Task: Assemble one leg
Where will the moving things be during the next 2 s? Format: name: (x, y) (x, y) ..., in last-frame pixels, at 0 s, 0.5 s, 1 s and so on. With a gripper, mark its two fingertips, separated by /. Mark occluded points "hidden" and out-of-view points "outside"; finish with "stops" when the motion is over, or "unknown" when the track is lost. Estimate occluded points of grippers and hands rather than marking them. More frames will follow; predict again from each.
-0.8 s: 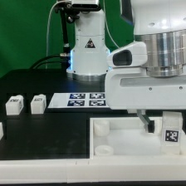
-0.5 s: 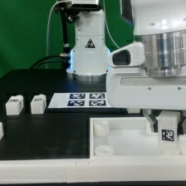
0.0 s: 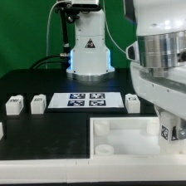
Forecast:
robot gripper: (162, 127)/(180, 136) (169, 128)/(174, 140) (166, 125)/(170, 142) (167, 115)/(171, 133) (170, 102)/(175, 118)

